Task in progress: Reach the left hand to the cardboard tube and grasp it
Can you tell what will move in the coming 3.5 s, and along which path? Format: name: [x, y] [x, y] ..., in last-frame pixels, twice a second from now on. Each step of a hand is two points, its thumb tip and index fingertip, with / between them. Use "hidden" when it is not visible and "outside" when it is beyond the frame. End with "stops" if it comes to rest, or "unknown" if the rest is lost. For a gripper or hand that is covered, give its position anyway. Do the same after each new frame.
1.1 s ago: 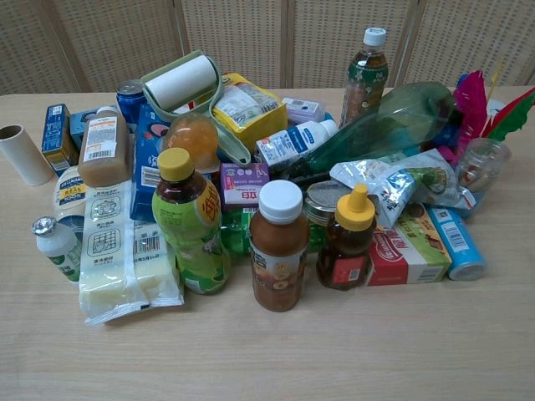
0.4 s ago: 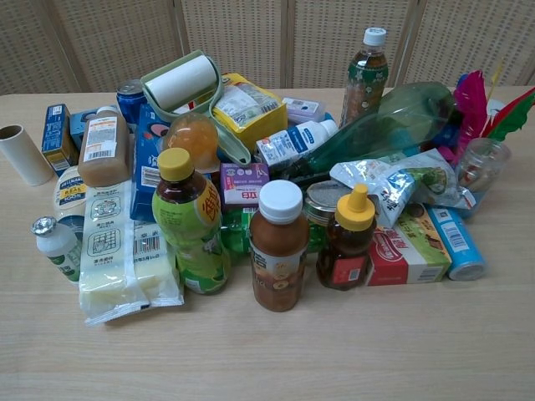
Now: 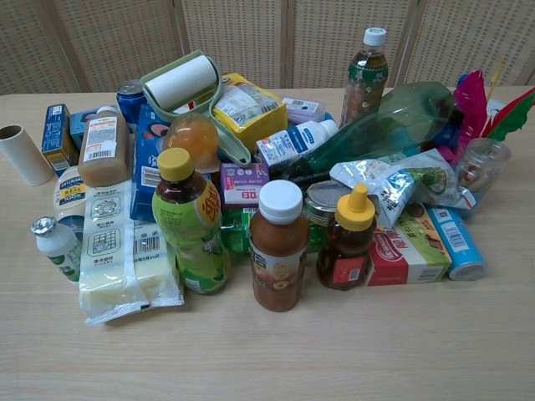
white cardboard tube: [25, 155] [25, 155] [25, 155] [25, 155] [27, 154] [28, 150] [14, 131] [0, 107]
left robot hand: outside outside outside outside [34, 165]/[22, 121] [30, 149]/[23, 125] [19, 140]/[28, 125] outside

